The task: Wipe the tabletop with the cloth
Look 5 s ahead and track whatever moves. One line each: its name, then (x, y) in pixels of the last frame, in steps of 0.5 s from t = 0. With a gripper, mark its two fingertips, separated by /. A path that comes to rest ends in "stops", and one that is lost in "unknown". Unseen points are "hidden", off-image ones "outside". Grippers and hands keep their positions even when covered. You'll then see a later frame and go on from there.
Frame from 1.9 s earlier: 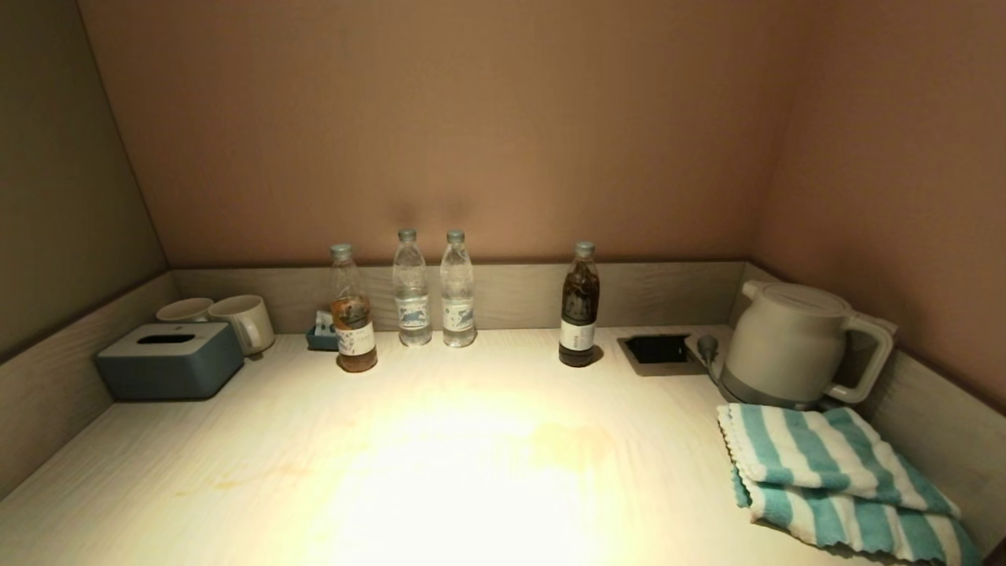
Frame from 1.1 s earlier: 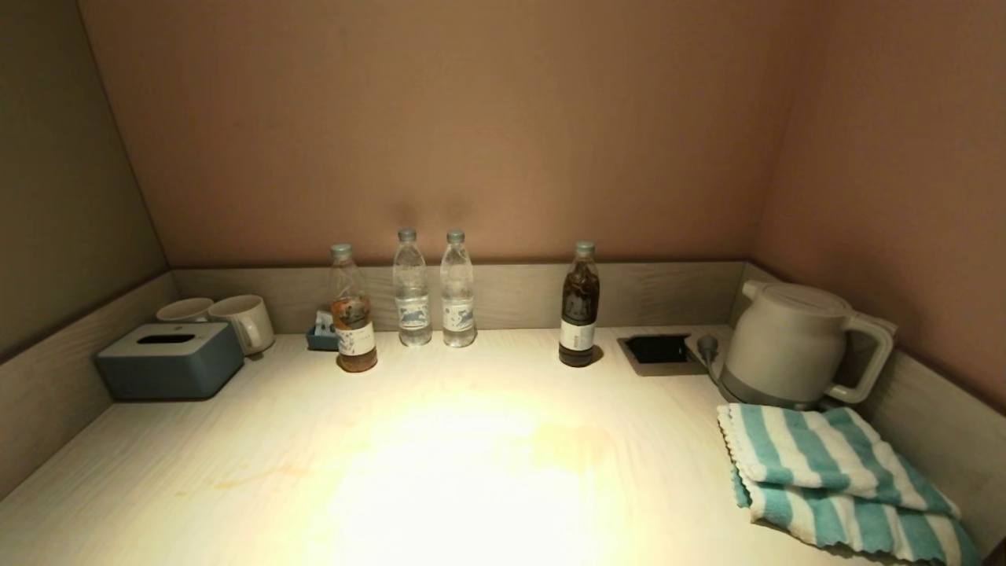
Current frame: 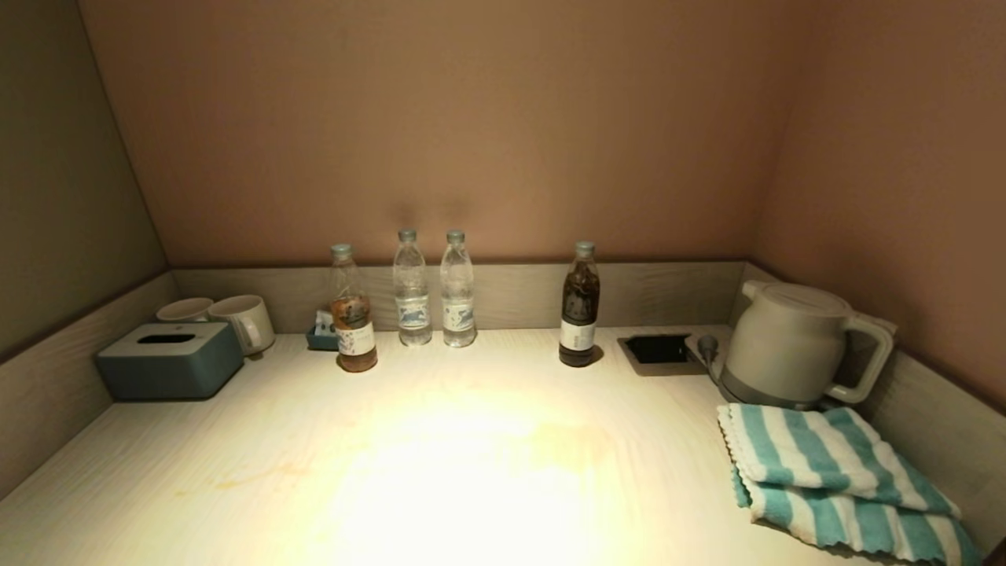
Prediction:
teal and white striped cloth: (836, 478) (836, 478) (836, 478) (836, 478) (836, 478) (836, 478) (836, 478) (838, 480) (838, 481) (814, 471) (759, 434)
robot's right gripper: outside (789, 293)/(790, 293) (770, 341)/(771, 341) (791, 402)/(792, 402) (796, 426)/(844, 442) (777, 429)/(850, 464) (769, 435)/(847, 480) (771, 451)/(839, 492) (791, 472)/(810, 483) (788, 462)/(791, 464) (742, 399)/(744, 401)

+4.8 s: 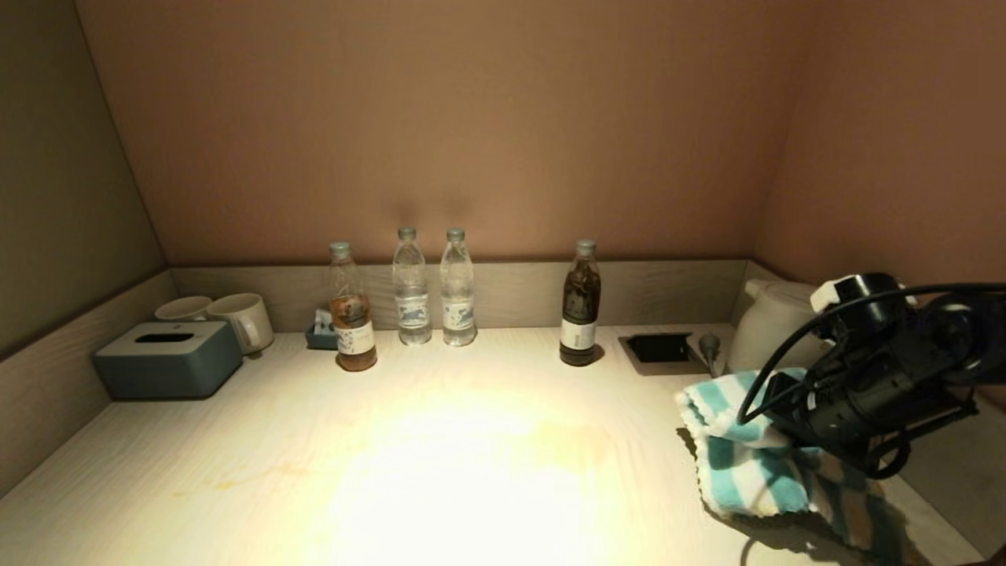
teal and white striped cloth: (781, 454) (727, 404) (701, 416) (689, 430) (684, 435) (667, 433) (638, 431) (604, 432) (578, 437) (545, 442) (506, 446)
robot's right gripper: (760, 430)/(763, 431) (718, 373)/(720, 375) (680, 392)/(682, 393) (664, 415)/(666, 416) (653, 434)/(655, 435) (627, 435)/(629, 435) (596, 439)/(599, 439) (565, 445)/(567, 446) (537, 454)/(540, 454) (510, 448)/(512, 448) (465, 457)/(468, 457)

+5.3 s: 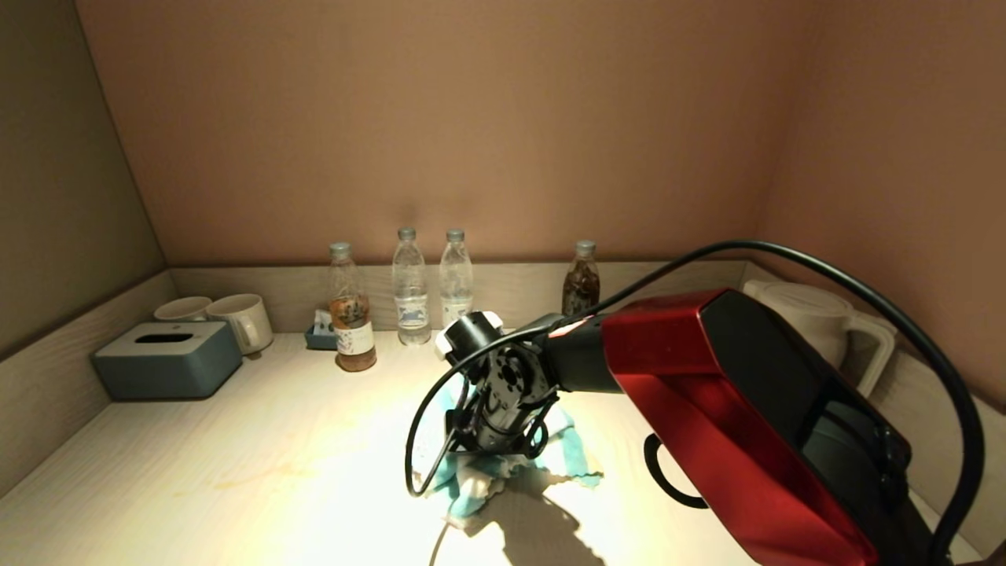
teal and white striped cloth: (489, 448) (511, 454) (577, 447) (649, 446) (672, 424) (648, 404) (605, 402) (549, 409) (493, 423) (449, 445) (456, 495)
robot's right gripper: (457, 466)/(460, 466) (494, 475)/(497, 475) (568, 462)/(571, 462) (665, 473)/(668, 474) (667, 435)/(669, 435) (620, 413)/(622, 414) (552, 421)/(554, 422) (501, 422)/(503, 422) (465, 422)/(468, 421) (406, 465)/(408, 464) (450, 524)/(452, 523)

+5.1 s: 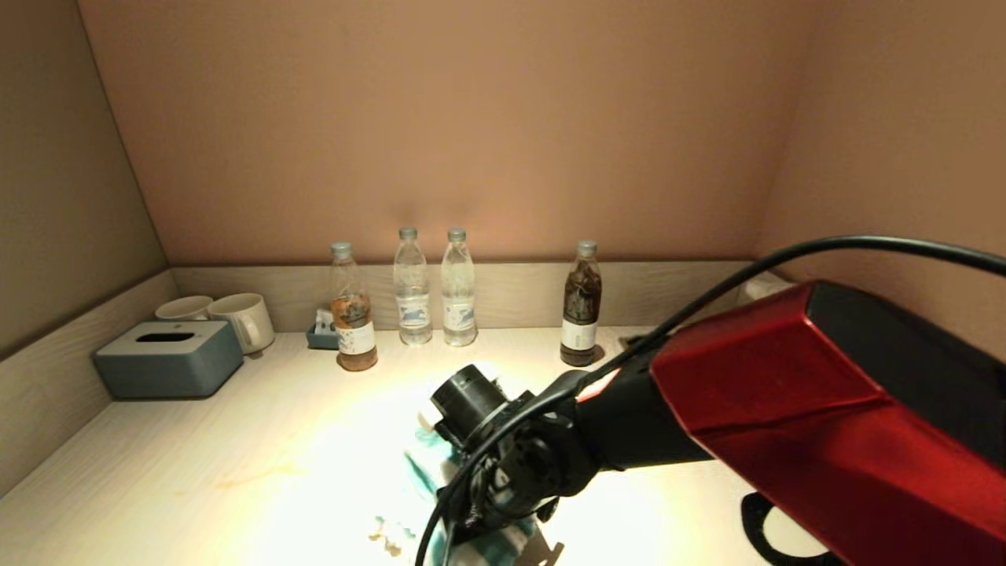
teal and white striped cloth: (457, 502) (582, 471) (662, 462) (696, 442) (677, 409) (626, 381) (597, 365) (581, 366) (537, 384) (499, 415) (461, 446)
robot's right gripper: (467, 525)/(470, 524) (596, 492)/(599, 492) (678, 486)/(681, 486) (721, 478)/(724, 479) (671, 418)/(673, 419) (604, 386)/(605, 386) (590, 376)/(592, 377) (592, 383)/(594, 383) (528, 401)/(530, 400) (496, 417)/(498, 416) (455, 451)/(457, 450)

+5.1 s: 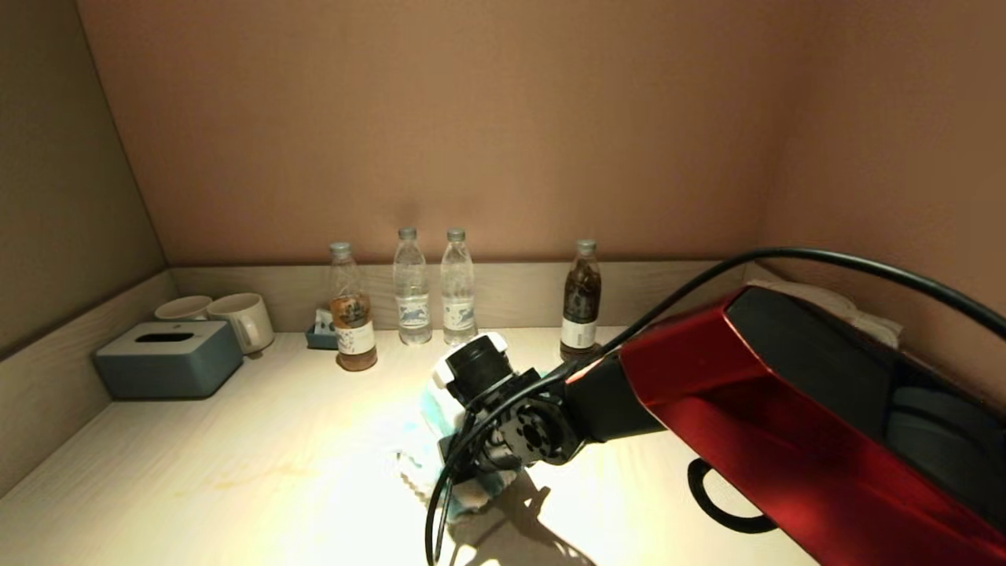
teal and white striped cloth: (456, 450) (459, 463) (463, 404) (454, 371) (436, 353) (416, 358) (405, 391) (410, 459) (400, 442) (379, 400) (359, 400)
robot's left gripper: outside outside outside (17, 386)/(18, 386) (232, 281)/(232, 280) (291, 306)/(291, 305) (316, 328)/(309, 303) (298, 307)/(281, 266) (294, 320)/(273, 273) (308, 349)/(290, 306) (322, 363)/(305, 322)
robot's right gripper: (452, 457)/(455, 456) (453, 463)/(456, 462) (462, 394)/(465, 393) (461, 372)/(464, 371) (434, 331)/(437, 331) (405, 346)/(409, 345) (382, 372)/(386, 371) (403, 431)/(406, 429) (393, 425)/(397, 423) (382, 383)/(385, 382) (330, 380)/(334, 377)

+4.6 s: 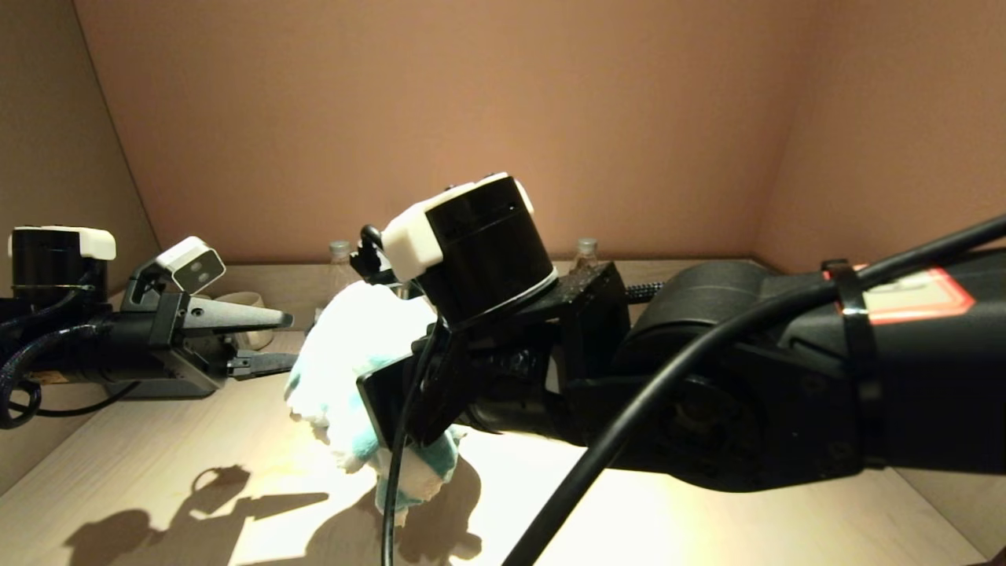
teal and white striped cloth: (374, 392) (355, 402) (336, 413) (318, 422) (325, 410) stops
robot's left gripper: (314, 357)/(296, 315) (323, 364)/(306, 323) (318, 352)/(290, 316) (313, 351)/(277, 317) (327, 356)/(285, 324) (337, 358)/(298, 329) (339, 355)/(301, 329) (337, 356)/(305, 334) (325, 346)/(322, 344) stops
robot's right gripper: (371, 377)/(375, 375) (315, 387)/(319, 385) (295, 400)/(300, 397) (304, 396)/(308, 394) (308, 376)/(313, 374) (309, 380)/(313, 378) (308, 377)/(312, 375) (308, 379)/(312, 377) (308, 379)/(312, 377) (310, 376)/(314, 374) (291, 384)/(345, 355)

